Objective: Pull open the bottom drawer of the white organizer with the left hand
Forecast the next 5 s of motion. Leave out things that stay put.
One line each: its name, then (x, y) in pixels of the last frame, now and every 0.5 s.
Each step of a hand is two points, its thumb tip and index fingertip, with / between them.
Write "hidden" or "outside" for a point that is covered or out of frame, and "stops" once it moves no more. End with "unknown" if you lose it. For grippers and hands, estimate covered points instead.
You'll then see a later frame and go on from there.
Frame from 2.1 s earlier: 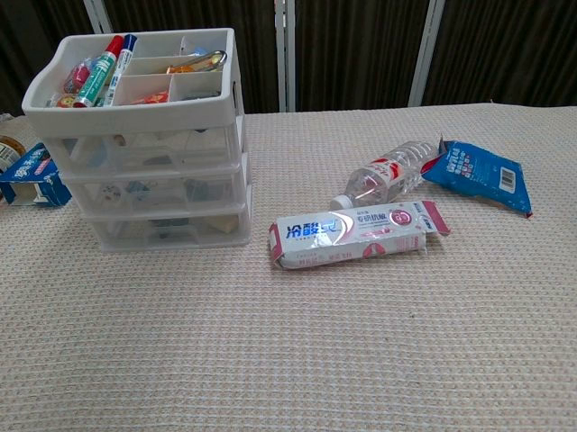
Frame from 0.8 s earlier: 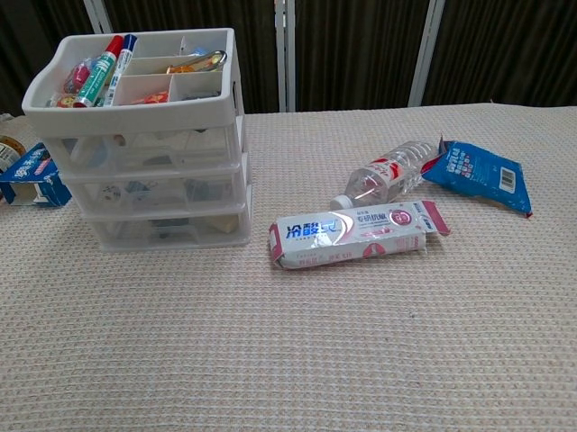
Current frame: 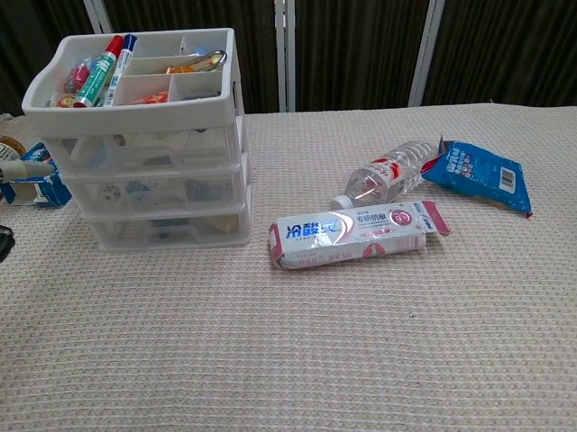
translucent plastic drawer: (160, 182) (160, 182) (160, 182) (160, 182) (160, 182) (162, 183) (160, 188) (157, 197) stops
small white cylinder: (176, 187) (176, 187) (176, 187) (176, 187) (176, 187) (177, 188) (176, 193) (173, 201) stops
left robot hand: (0, 283)/(54, 168) (75, 315)/(140, 207) (114, 308)/(169, 210) (126, 302)/(178, 207) (140, 299)/(186, 207) (147, 301)/(190, 208) (139, 313)/(186, 216) (108, 327)/(166, 229) (47, 310)/(124, 222) (2, 267)/(82, 180) (22, 254)/(89, 181)

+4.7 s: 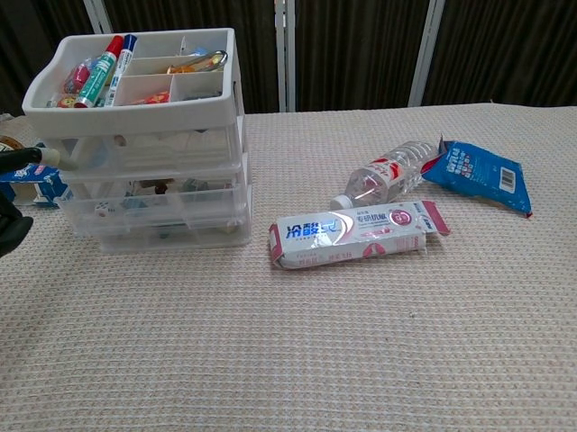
translucent plastic drawer: (157, 197) (157, 197) (152, 210) (149, 222) (145, 230) stops
small white cylinder: (173, 201) (173, 201) (170, 217) (167, 235) (163, 244) stops
left robot hand: (0, 252)/(77, 166) (36, 255)/(96, 191) (38, 257)/(96, 227) (25, 284)/(88, 252) (10, 290)/(79, 258) (15, 260)/(63, 217) (48, 222)/(66, 176) (97, 216)/(114, 183) (126, 233)/(163, 203) (140, 245)/(177, 218) (151, 250)/(176, 230)

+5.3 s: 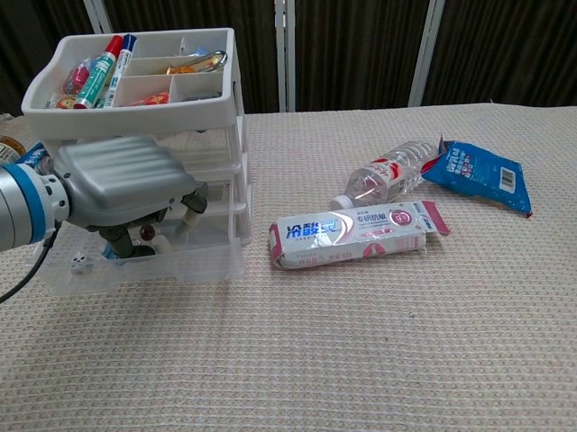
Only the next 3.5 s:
small white cylinder: (162, 247) (162, 243) (143, 224) (104, 185) hidden (6, 275) (29, 284) (33, 286)
left robot hand: (154, 251)/(173, 239) (155, 246)/(169, 236) (135, 226)/(150, 214) (75, 191)/(87, 178) (0, 217)/(0, 204) (3, 280)/(7, 263) (15, 296)/(36, 275) (4, 261)/(34, 225)

